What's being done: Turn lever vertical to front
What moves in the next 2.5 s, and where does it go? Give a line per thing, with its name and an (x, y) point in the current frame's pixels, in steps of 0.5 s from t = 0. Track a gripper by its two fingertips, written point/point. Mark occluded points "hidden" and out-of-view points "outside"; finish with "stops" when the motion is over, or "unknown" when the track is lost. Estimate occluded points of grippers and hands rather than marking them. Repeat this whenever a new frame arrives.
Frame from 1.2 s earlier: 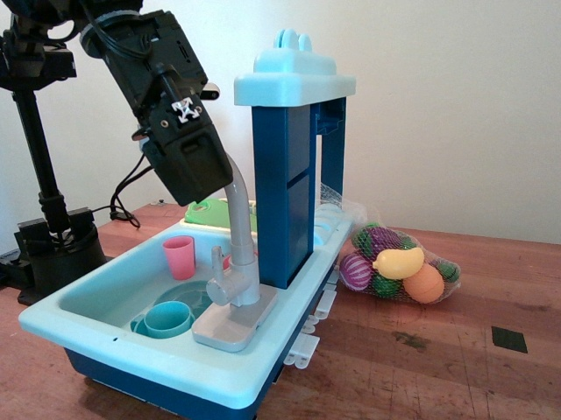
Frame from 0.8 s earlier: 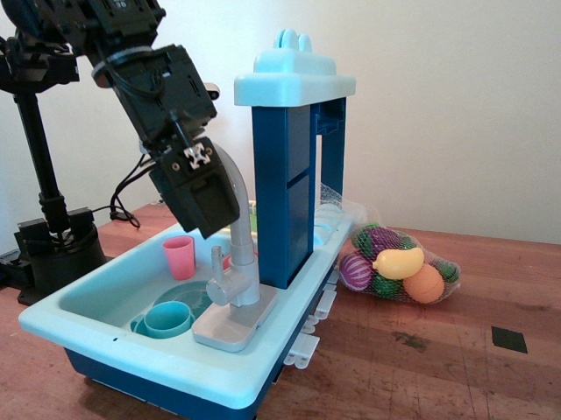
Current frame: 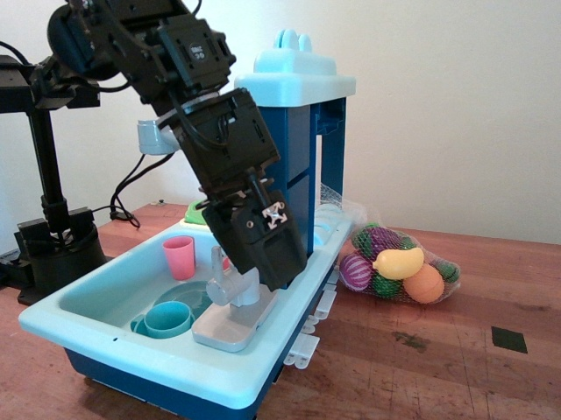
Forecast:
grey faucet lever: (218, 275) (217, 275) (211, 279) (208, 281) stops
black robot gripper: (283, 283)/(291, 277) (242, 287)/(250, 282) (216, 276)/(224, 271) (178, 295)/(185, 290) (106, 275)/(113, 270) (56, 211)/(63, 206)

